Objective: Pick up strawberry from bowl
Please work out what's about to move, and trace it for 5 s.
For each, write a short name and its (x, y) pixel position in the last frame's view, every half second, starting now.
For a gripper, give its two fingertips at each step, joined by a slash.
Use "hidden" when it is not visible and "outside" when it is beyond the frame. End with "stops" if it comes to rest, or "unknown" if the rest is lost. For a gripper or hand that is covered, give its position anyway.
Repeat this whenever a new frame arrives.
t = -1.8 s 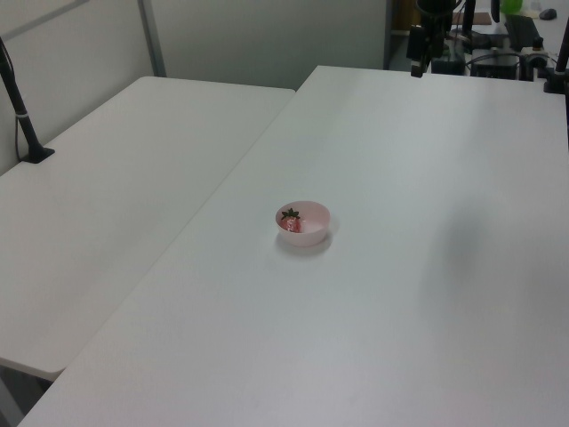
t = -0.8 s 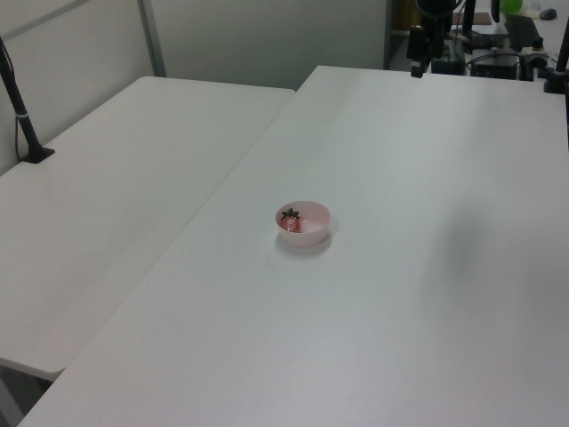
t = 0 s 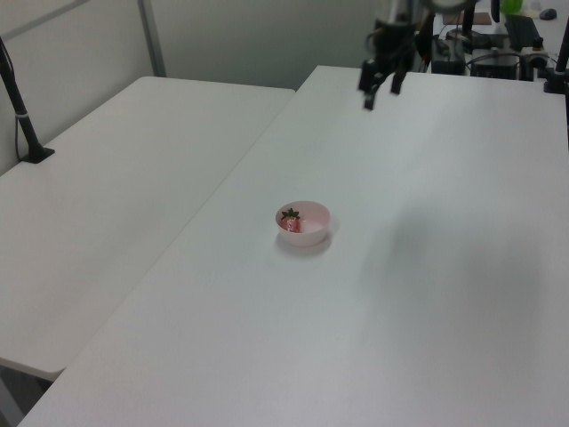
gripper: (389, 100)/(363, 114) (344, 173)/(313, 183) (321, 195)/(293, 203) (308, 210)/(281, 217) (306, 206)/(279, 214) (310, 203)/(285, 212) (316, 211)/(292, 222) (315, 215)/(296, 225) (309, 209)/(296, 215) (308, 209)/(298, 215) (322, 210)/(294, 227)

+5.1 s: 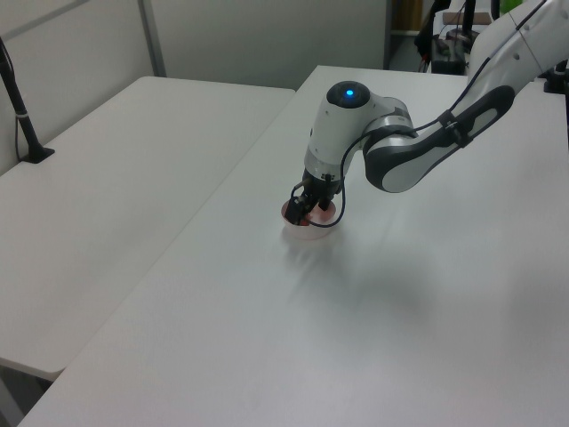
red strawberry: (301, 217) (302, 216) (303, 214) (304, 213) (306, 210) (305, 205) (301, 191) (340, 156) (409, 120) (435, 129) (431, 141)
pink bowl: (309, 217) (310, 216) (310, 216) (311, 214) (313, 212) (314, 208) stops
gripper: (321, 210)/(295, 227) (312, 219)/(302, 225) (312, 209)/(298, 218) (318, 203)/(296, 218) (320, 201)/(297, 213) (312, 201)/(301, 206) (307, 186)/(297, 190) (345, 148)/(336, 155) (415, 113)/(414, 120) (437, 123)/(437, 129) (435, 121)/(435, 137)

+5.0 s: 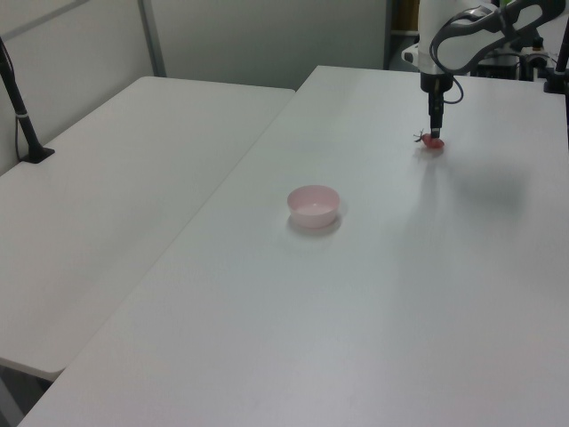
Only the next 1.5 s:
gripper: (435, 121)/(435, 137) (436, 75)/(425, 93) (445, 40)/(428, 56) (439, 41)/(421, 56)

